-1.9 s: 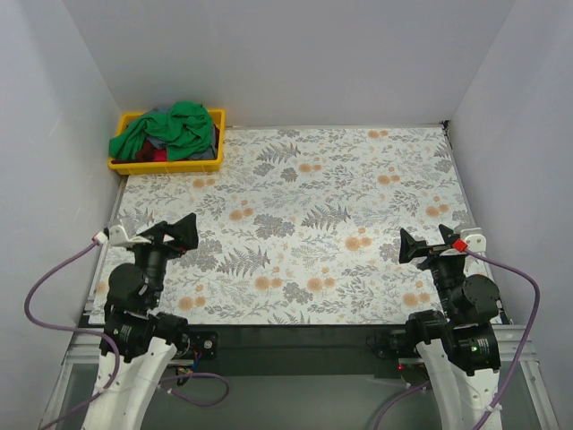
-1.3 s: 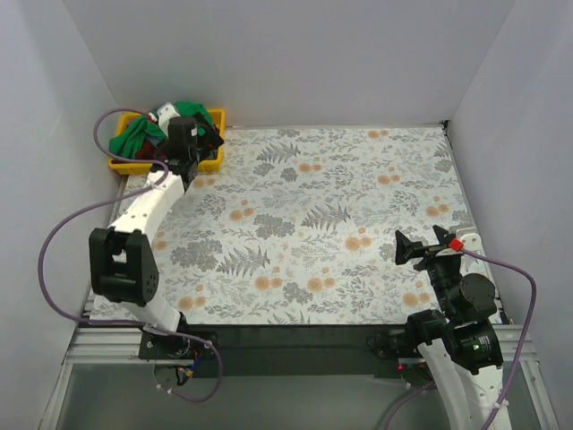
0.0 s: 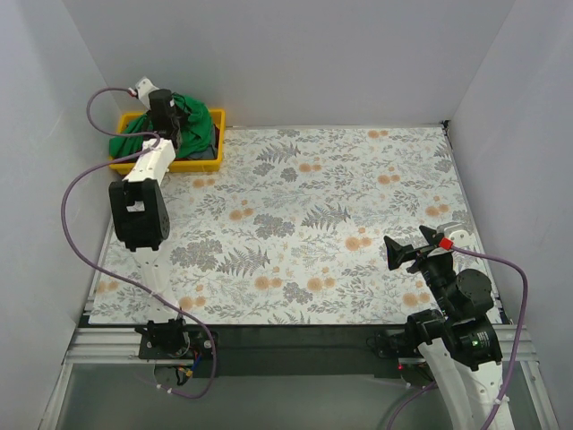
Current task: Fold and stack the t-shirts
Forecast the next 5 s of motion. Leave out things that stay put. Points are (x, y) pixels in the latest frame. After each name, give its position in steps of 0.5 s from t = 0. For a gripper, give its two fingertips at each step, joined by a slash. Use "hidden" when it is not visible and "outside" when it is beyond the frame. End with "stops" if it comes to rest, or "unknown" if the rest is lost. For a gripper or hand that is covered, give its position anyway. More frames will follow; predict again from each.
green t-shirt: (168, 127) (264, 140) (327, 194) (311, 219) (263, 196) (252, 209) (263, 231) (265, 231) (270, 227) (276, 222) (281, 218)
robot's left gripper: (180, 111)/(181, 110) (283, 71)/(285, 71) (280, 145)/(282, 145) (247, 199)/(249, 199) (224, 129)/(226, 129) (330, 179)/(350, 180) (202, 197)/(227, 187) (199, 234)/(220, 226) (200, 234)/(220, 226) (186, 234)/(206, 223) (179, 234)/(198, 221)
robot's right gripper: (386, 235)/(418, 226) (387, 234)/(420, 225) (397, 229)/(432, 219) (361, 232)/(387, 225) (354, 241)/(377, 235) (355, 241)/(379, 236) (316, 255)/(337, 245) (319, 222)/(334, 218) (341, 186)/(362, 183) (255, 249)/(265, 233) (247, 262)/(251, 244)

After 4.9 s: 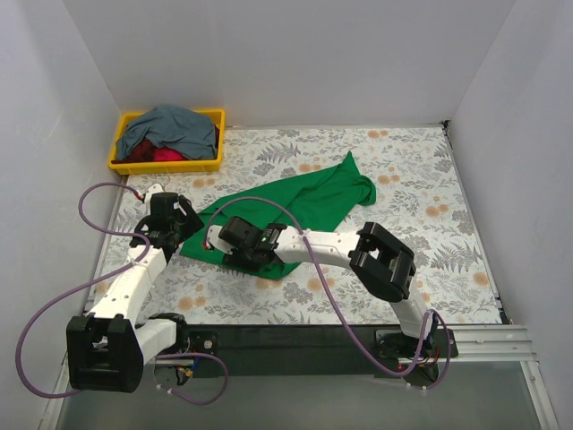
green t-shirt: (281, 218) (281, 218) (281, 218) (289, 224) (295, 229) (295, 229) (297, 231) (297, 231) (302, 229) (308, 227) (311, 218)
robot's left gripper: (179, 234)/(198, 221) (180, 233)/(199, 221) (183, 235)/(202, 222) (185, 236)/(204, 224) (191, 259)/(206, 247) (189, 267)/(203, 255) (195, 262)/(197, 261) (195, 260)/(197, 259) stops
robot's right gripper: (250, 261)/(254, 243) (249, 257)/(250, 247) (292, 236)/(292, 236) (373, 274)/(373, 274) (375, 279)/(375, 279) (367, 275)/(367, 275) (349, 276)/(365, 274) (319, 220)/(341, 217) (388, 216)/(388, 216) (369, 216)/(390, 219) (350, 223)/(368, 225)

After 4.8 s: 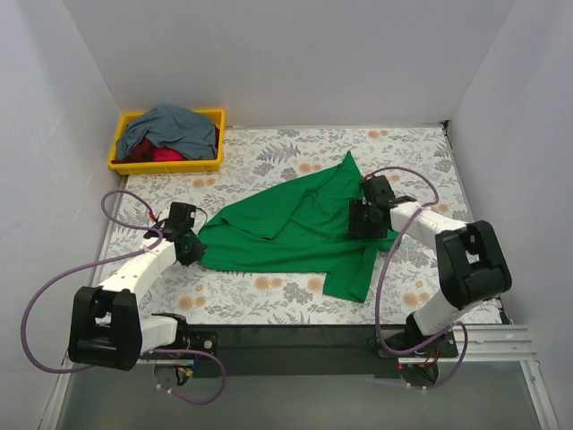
green t-shirt: (308, 227) (317, 201) (313, 201) (311, 201) (314, 203) (316, 204) (316, 204) (316, 204) (315, 203) (303, 170) (316, 212)
robot's left gripper: (197, 258)/(199, 256) (204, 236)/(206, 234) (199, 234)/(201, 233) (199, 236)/(200, 234) (198, 236)/(200, 234) (198, 236)/(200, 234) (198, 236)/(200, 235) (198, 236)/(200, 235) (197, 226)/(199, 225) (168, 158)/(170, 156) (107, 143)/(109, 142)
robot's right gripper: (350, 234)/(368, 236) (354, 193)/(374, 196) (363, 218)/(384, 220) (344, 246)/(362, 242) (371, 268)/(392, 268) (372, 256)/(387, 261) (365, 265)/(379, 268) (366, 267)/(370, 268) (381, 248)/(381, 248) (447, 150)/(447, 150) (542, 135)/(542, 135)

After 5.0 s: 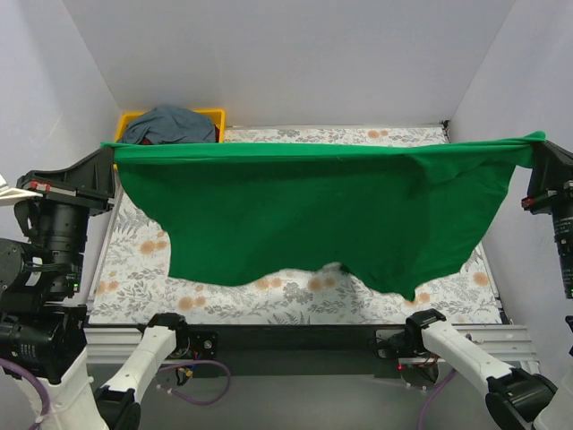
green t-shirt: (317, 209) (304, 251) (302, 249) (303, 247) (302, 250) stops
robot's left gripper: (106, 143)/(108, 142) (180, 161)/(182, 160) (205, 203)/(207, 201) (206, 190)/(207, 188) (205, 191)/(206, 190) (203, 198)/(205, 197) (202, 203)/(204, 201) (202, 216)/(204, 215) (192, 214)/(205, 206) (201, 196)/(207, 192) (205, 200)/(207, 199)
robot's right gripper: (540, 136)/(540, 136) (428, 124)/(428, 124) (390, 163)/(390, 163) (391, 168)/(391, 168) (394, 184)/(394, 184) (388, 211)/(388, 211) (389, 215)/(389, 215) (385, 232)/(385, 232) (387, 210)/(403, 215) (384, 189)/(395, 195) (390, 192)/(390, 192)

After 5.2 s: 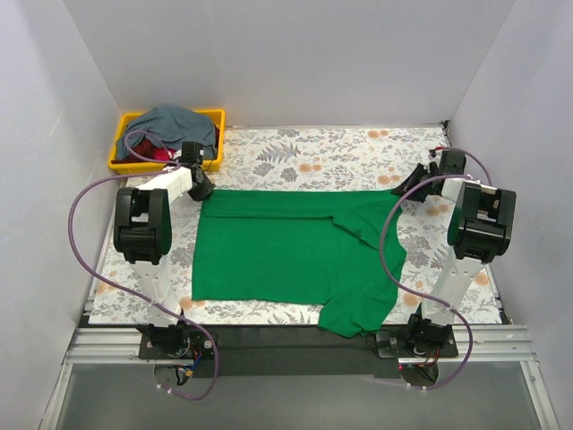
robot's left gripper: (206, 198)/(207, 196) (202, 197)/(213, 190) (190, 205)/(216, 191) (184, 236)/(211, 222) (184, 235)/(211, 221) (185, 236)/(212, 223) stops
robot's right gripper: (393, 192)/(393, 192) (397, 181)/(406, 186) (341, 211)/(362, 203) (345, 233)/(362, 219) (353, 220)/(369, 205) (360, 197)/(378, 186) (346, 205)/(356, 199) (344, 219)/(350, 214) (344, 214)/(350, 210) (349, 212)/(349, 212) (347, 219)/(347, 219)

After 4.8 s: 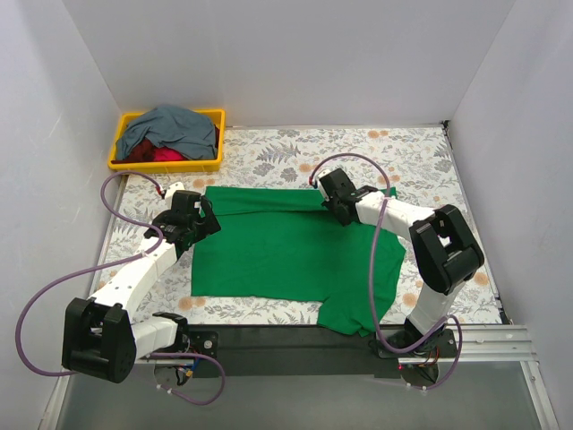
robot's left gripper: (186, 237)/(213, 225) (188, 239)/(215, 226) (210, 237)/(236, 225) (289, 232)/(312, 225) (317, 230)/(334, 226) (325, 229)/(340, 226) (330, 231)/(342, 227) (333, 232)/(342, 229) stops
robot's right gripper: (349, 216)/(349, 216) (341, 224)/(341, 224) (340, 222)/(351, 217) (383, 221)/(388, 223) (379, 220)/(383, 222) (377, 223)/(379, 225) (377, 221)/(377, 221) stops

